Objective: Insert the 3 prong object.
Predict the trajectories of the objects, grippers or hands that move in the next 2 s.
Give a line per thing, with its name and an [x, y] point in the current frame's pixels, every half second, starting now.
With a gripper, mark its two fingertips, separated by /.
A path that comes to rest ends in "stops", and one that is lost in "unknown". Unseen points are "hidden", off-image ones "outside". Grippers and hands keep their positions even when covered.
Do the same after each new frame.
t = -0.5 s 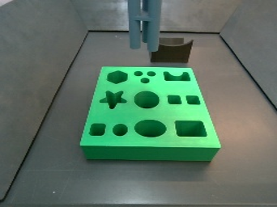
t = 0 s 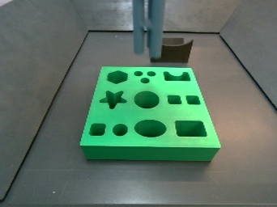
blue three-prong peg: [149, 9] [158, 26] [144, 33] [139, 38] [146, 40]
robot gripper: outside [135, 3]/[180, 6] [126, 14]/[160, 22] [123, 19]/[151, 29] [131, 21]/[159, 31]

